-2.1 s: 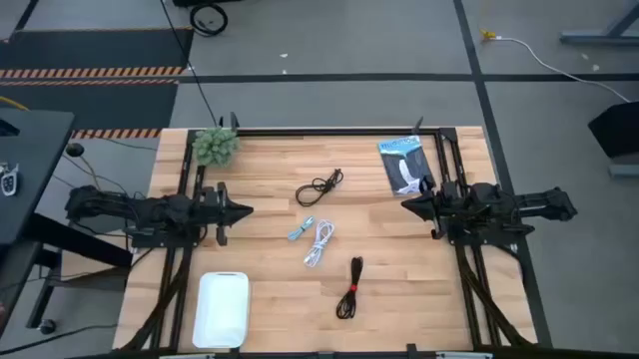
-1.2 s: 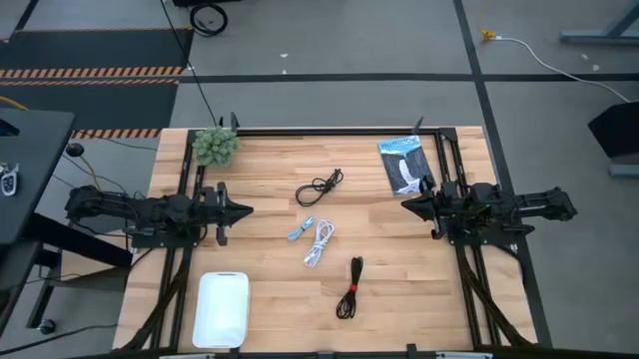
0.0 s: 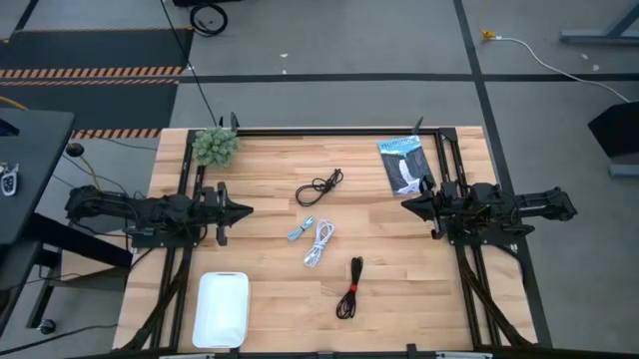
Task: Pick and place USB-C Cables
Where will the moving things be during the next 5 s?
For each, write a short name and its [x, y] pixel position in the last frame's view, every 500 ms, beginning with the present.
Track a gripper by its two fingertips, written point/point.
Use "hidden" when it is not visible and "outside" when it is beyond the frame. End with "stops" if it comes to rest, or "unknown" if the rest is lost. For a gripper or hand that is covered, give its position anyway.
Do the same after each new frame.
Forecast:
robot's right gripper: [401, 203]/[401, 203] [401, 203]/[401, 203] [404, 200]/[404, 200] [412, 178]/[412, 178] [402, 189]/[402, 188] [365, 199]/[365, 199] [333, 236]/[333, 235] [323, 249]/[321, 243] [317, 264]/[310, 251] [317, 259]/[310, 247] [312, 253]/[310, 249]

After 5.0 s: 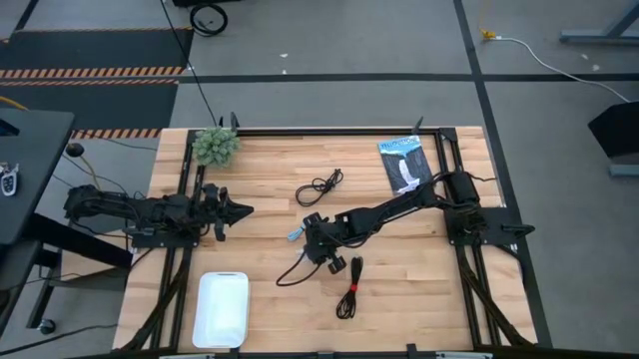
white coiled cable: [315, 241] [298, 236] [280, 228] [276, 231] [270, 232] [262, 246] [260, 254] [240, 265] [227, 270] stops
robot's left gripper: [253, 209]/[253, 210] [249, 204]/[248, 205] [248, 201]/[248, 202] [249, 209]/[247, 220] [254, 223]/[251, 236] [250, 253]/[242, 268] [251, 253]/[244, 268] [249, 260]/[241, 274] [245, 268]/[239, 277] [242, 271]/[240, 275] [237, 277]/[235, 281]
robot's right gripper: [312, 253]/[310, 249] [298, 237]/[298, 237] [276, 223]/[276, 222] [274, 235]/[274, 235] [268, 235]/[268, 234] [265, 241]/[265, 240] [266, 256]/[266, 255] [238, 268]/[238, 267] [231, 269]/[231, 268] [231, 273]/[230, 264] [256, 270]/[254, 259]

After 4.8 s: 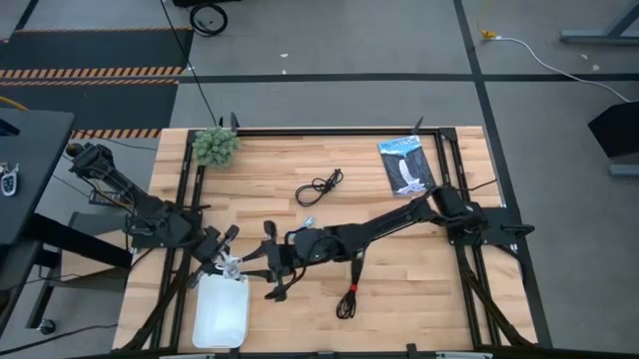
white coiled cable: [229, 267] [226, 279] [224, 290] [224, 290] [224, 290] [226, 288] [228, 289] [230, 299] [231, 306] [231, 309] [230, 313]
robot's left gripper: [241, 274]/[239, 277] [226, 289]/[224, 292] [228, 294]/[225, 298] [229, 293]/[226, 296] [229, 293]/[226, 296] [233, 288]/[231, 292] [236, 285]/[232, 291] [230, 274]/[221, 287] [215, 260]/[205, 273] [211, 256]/[202, 270] [214, 254]/[204, 268]
robot's right gripper: [240, 274]/[239, 263] [271, 274]/[270, 262] [265, 270]/[265, 258] [242, 280]/[241, 266] [231, 297]/[229, 277] [226, 301]/[223, 282] [224, 293]/[223, 284] [226, 303]/[225, 296] [225, 314]/[222, 306] [226, 319]/[223, 311] [226, 323]/[223, 316]

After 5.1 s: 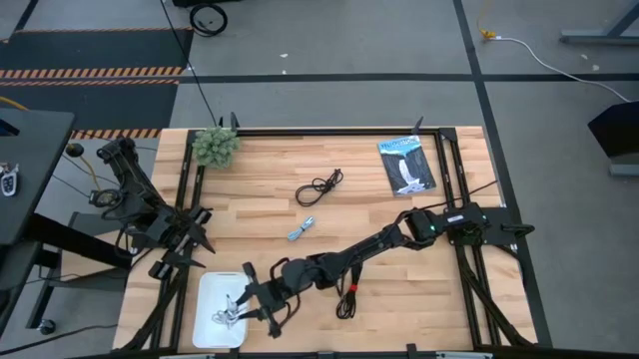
white coiled cable: [230, 313] [239, 286] [241, 286] [239, 297] [238, 307] [237, 315] stops
robot's right gripper: [227, 318]/[224, 310] [233, 294]/[231, 287] [237, 294]/[235, 285] [240, 299]/[236, 285] [242, 292]/[240, 279] [274, 252]/[275, 240] [291, 237]/[292, 225] [289, 234]/[291, 222] [295, 239]/[295, 226] [302, 237]/[303, 226] [294, 241]/[294, 240]

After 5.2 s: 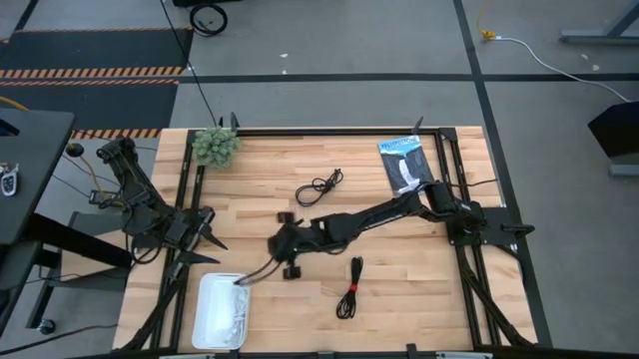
light blue bundled cable: hidden [240, 297] [224, 312] [218, 311] stops
black cable with red tie: [350, 288] [350, 288] [350, 288] [350, 288] [350, 288] [350, 288] [350, 288] [350, 288] [350, 288] [352, 288] [316, 309]
robot's right gripper: [269, 253]/[268, 251] [236, 302]/[235, 300] [222, 312]/[221, 309] [228, 312]/[223, 299] [244, 272]/[242, 259] [290, 248]/[291, 236] [340, 284]/[343, 273] [353, 293]/[346, 283] [359, 291]/[350, 283] [360, 291]/[352, 285] [332, 302]/[329, 298]

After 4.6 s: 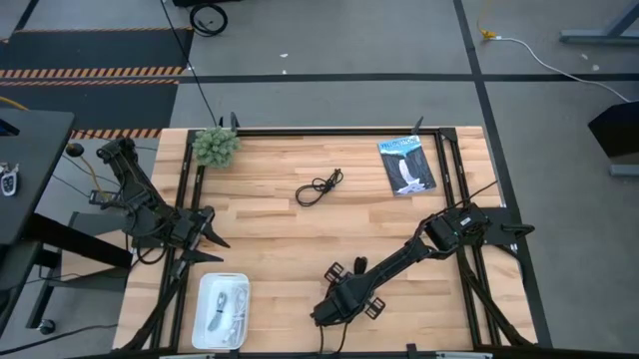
black cable with red tie: [352, 288] [307, 314] [279, 318] [256, 318] [237, 315] [227, 308] [230, 295] [234, 298] stops
robot's right gripper: [358, 291]/[352, 286] [316, 308]/[313, 304] [252, 325]/[250, 319] [241, 315]/[240, 310] [232, 321]/[230, 315] [221, 313]/[220, 308] [227, 297]/[226, 292] [231, 303]/[228, 291] [233, 317]/[229, 303] [231, 301]/[228, 291] [240, 306]/[234, 292]

